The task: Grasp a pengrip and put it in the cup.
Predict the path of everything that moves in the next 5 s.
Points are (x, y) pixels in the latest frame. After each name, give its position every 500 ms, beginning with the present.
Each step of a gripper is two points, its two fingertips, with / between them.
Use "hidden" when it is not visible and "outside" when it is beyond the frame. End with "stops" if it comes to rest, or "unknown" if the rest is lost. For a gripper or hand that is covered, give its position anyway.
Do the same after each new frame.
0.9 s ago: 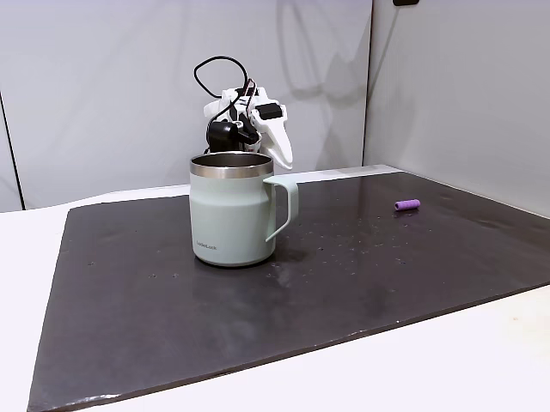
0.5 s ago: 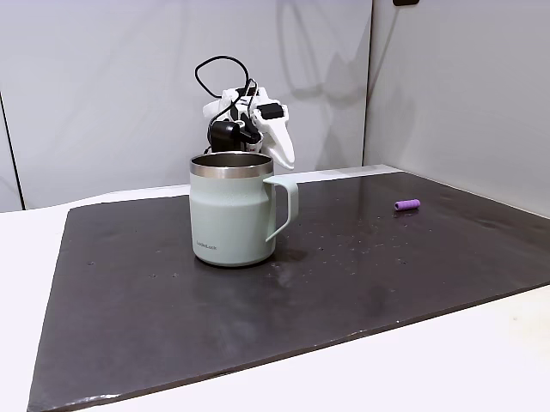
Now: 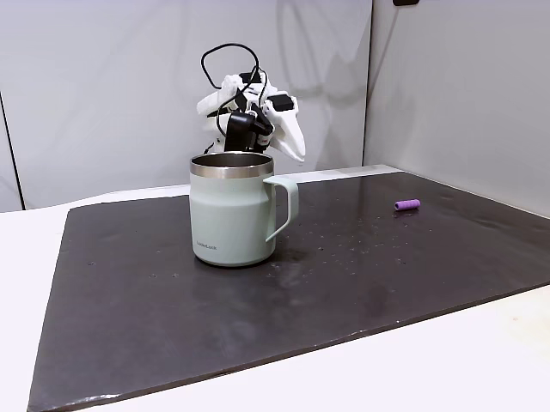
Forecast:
purple pen grip: (407, 205) (407, 205) (407, 205) (407, 205) (407, 205) (407, 205) (403, 204) (412, 155) (392, 113) (304, 107) (239, 101)
white robot gripper: (303, 157)/(302, 162) (329, 112)/(321, 122) (376, 127)/(359, 134) (411, 169)/(385, 170) (428, 196)/(398, 193) (425, 209)/(400, 203) (410, 208)/(399, 205) (415, 157)/(408, 155) (395, 114)/(388, 113) (304, 108)/(301, 107) (237, 103)/(239, 105)

